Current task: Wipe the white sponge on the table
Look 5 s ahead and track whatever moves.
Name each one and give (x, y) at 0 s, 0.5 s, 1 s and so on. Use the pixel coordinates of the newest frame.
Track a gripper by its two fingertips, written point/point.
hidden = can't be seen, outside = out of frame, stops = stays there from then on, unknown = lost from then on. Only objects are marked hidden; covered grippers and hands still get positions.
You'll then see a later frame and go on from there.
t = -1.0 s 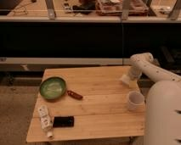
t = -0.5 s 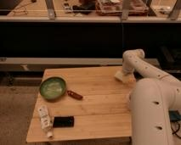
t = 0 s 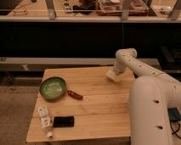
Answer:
white sponge: (112, 76) (111, 84) (119, 88) (124, 86) (122, 81) (113, 79) (109, 84) (116, 87) (124, 85) (122, 80) (112, 78)
robot's right gripper: (115, 80)/(113, 71) (115, 88)/(112, 79) (122, 94)/(118, 85) (128, 90)/(127, 81) (125, 86)/(124, 77) (113, 82)/(112, 74) (111, 87)/(107, 78) (119, 94)/(115, 84) (127, 89)/(124, 80) (124, 84)/(122, 75) (115, 82)/(113, 74)

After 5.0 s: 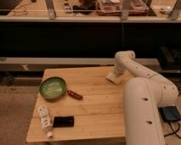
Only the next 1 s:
white sponge: (112, 78) (104, 79) (108, 85)
robot's right gripper: (115, 82)/(113, 74) (107, 83)/(104, 74) (112, 89)/(108, 80)

